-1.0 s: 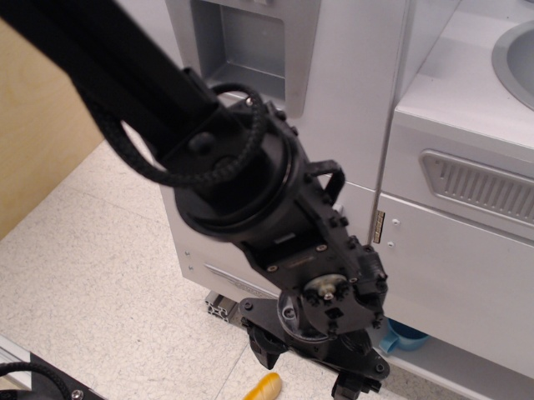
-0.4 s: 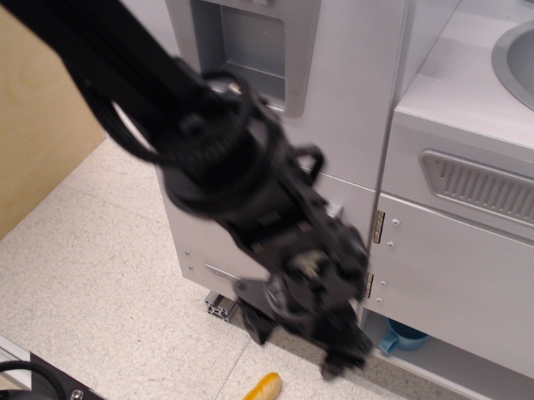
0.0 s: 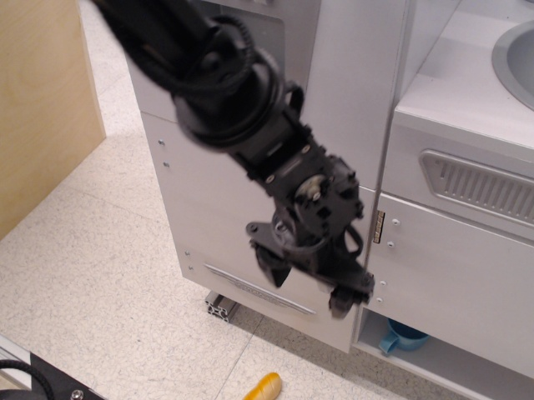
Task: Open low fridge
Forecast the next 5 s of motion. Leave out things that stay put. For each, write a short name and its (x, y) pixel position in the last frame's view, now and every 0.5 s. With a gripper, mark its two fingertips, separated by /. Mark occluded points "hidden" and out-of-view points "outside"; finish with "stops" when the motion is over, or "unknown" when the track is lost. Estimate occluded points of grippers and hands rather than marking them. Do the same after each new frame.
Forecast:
white lower fridge door: (260, 233) (260, 233) (260, 233) (256, 237) (236, 258) (238, 256) (238, 256) (236, 258) (214, 273) (152, 287) (113, 287)
black robot gripper: (278, 287)/(338, 317) (292, 270)/(339, 291) (306, 253)/(339, 266) (303, 254)/(323, 262) (251, 292)/(271, 302) (248, 244)/(299, 271) (299, 229)/(359, 257) (310, 240)/(370, 270) (261, 268)/(317, 299) (191, 279)/(245, 310) (137, 267)/(185, 298)

